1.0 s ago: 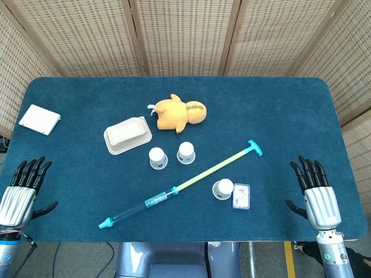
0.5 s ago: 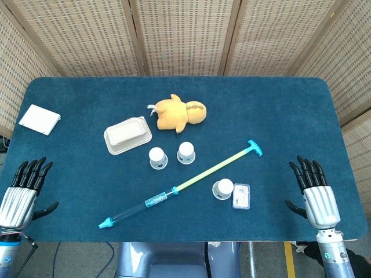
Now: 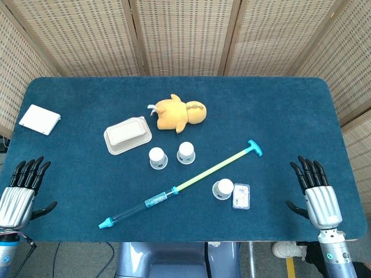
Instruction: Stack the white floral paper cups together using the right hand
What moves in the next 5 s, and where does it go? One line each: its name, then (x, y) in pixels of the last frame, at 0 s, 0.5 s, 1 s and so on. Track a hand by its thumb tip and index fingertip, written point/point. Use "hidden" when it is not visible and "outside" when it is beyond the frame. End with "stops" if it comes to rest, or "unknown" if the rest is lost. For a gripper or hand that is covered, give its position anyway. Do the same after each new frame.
white floral paper cup: (223, 189) (223, 189) (223, 189) (223, 189) (223, 189) (223, 189) (222, 189) (217, 173) (201, 163) (184, 157) (169, 153)
left robot hand: (56, 202)/(50, 162) (58, 202)/(53, 162) (61, 202)/(57, 163) (60, 202)/(57, 162) (59, 200)/(55, 161) (60, 200)/(56, 160) (61, 200)/(59, 160) (60, 200)/(57, 160) (59, 199)/(55, 159) stops
right robot hand: (287, 202)/(291, 162) (281, 197)/(277, 161) (270, 201)/(260, 171) (253, 203)/(239, 177) (239, 200)/(225, 177) (232, 198)/(220, 178) (230, 196)/(220, 180) (225, 184)/(216, 166) (210, 174)/(199, 155) (192, 168)/(182, 149) (176, 163)/(166, 145)

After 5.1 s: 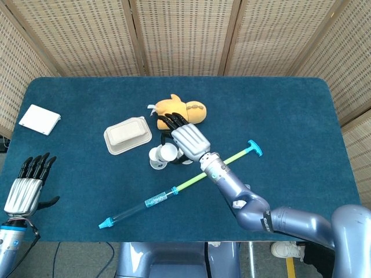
white floral paper cup: (166, 152) (161, 155) (158, 154) stops
white floral paper cup: (186, 153) (186, 153) (186, 153) (186, 153) (186, 153) (186, 153) (185, 153) (180, 153) (167, 154) (158, 155) (157, 155)
right robot hand: (173, 162)/(163, 144) (167, 164)/(159, 147) (162, 162)/(155, 145) (168, 162)/(154, 136) (191, 161)/(181, 138) (195, 161)/(186, 137) (194, 160)/(186, 141) (188, 159)/(184, 144) (176, 162)/(170, 146) (168, 163)/(162, 147) (169, 162)/(160, 140)

